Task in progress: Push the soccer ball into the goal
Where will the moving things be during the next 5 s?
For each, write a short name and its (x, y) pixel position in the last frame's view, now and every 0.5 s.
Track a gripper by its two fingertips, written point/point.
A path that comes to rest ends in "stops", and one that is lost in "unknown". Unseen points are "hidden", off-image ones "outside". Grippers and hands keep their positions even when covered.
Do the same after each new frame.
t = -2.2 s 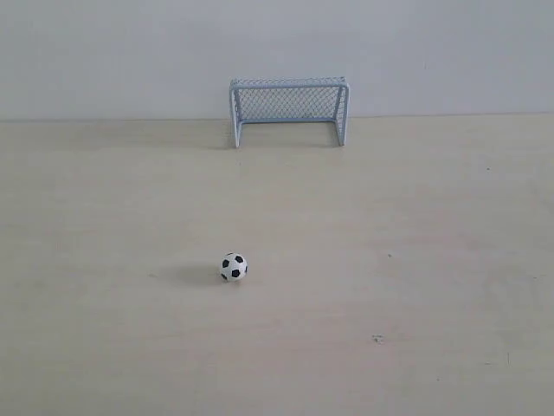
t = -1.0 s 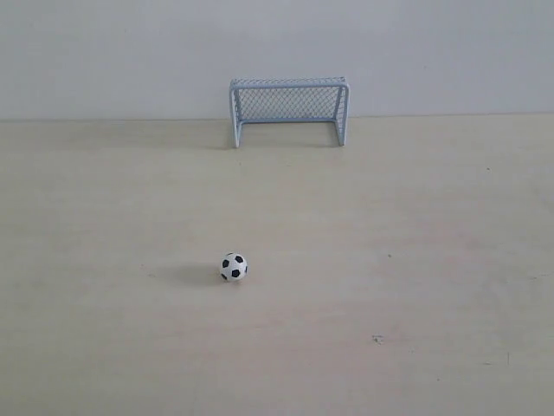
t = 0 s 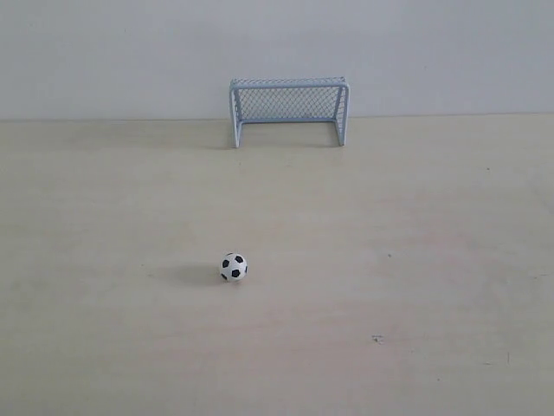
robot's right gripper: outside outside outside outside outside outside outside outside (548, 39)/(548, 39) (476, 71)/(476, 71) (344, 112)/(344, 112)

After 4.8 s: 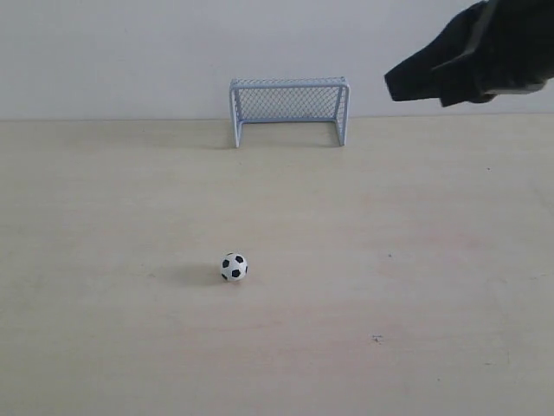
robot's right gripper: (391, 84)/(391, 84) (292, 139)/(292, 139) (247, 151)/(247, 151) (237, 166)/(237, 166) (200, 188)/(200, 188) (211, 215)/(211, 215) (214, 231)/(214, 231) (220, 264)/(220, 264) (220, 282)/(220, 282) (216, 278)/(216, 278) (220, 285)/(220, 285)

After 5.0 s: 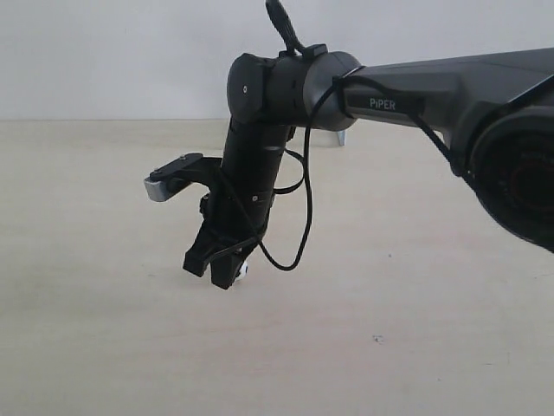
black and white soccer ball: (234, 267) (234, 267) hidden (238, 260) (258, 224) (285, 190) (316, 158) (337, 162) (347, 195) (348, 240) (340, 304)
robot's right gripper: (220, 285)/(220, 285) (220, 284)/(220, 284) (222, 294)/(222, 294) (203, 298)/(203, 298) (224, 291)/(224, 291) (256, 247)/(256, 247) (252, 241)/(252, 241) (254, 223)/(254, 223) (263, 219)/(263, 219) (281, 215)/(281, 215) (295, 194)/(295, 194)

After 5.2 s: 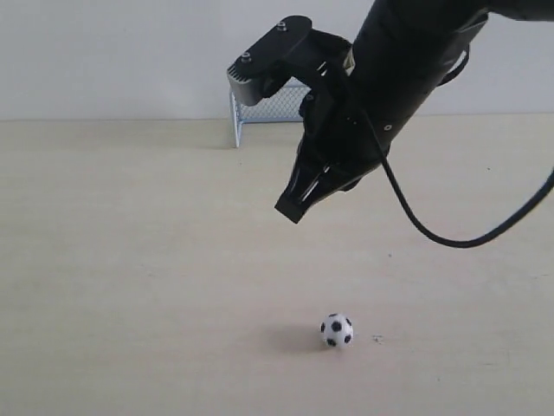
black and white soccer ball: (337, 331) (320, 408) hidden hidden hidden hidden hidden hidden hidden hidden hidden
robot's right gripper: (311, 192)/(311, 192) (347, 185)/(347, 185) (396, 196)/(396, 196) (433, 213)/(433, 213) (436, 209)/(436, 209) (494, 162)/(494, 162) outside outside outside outside outside

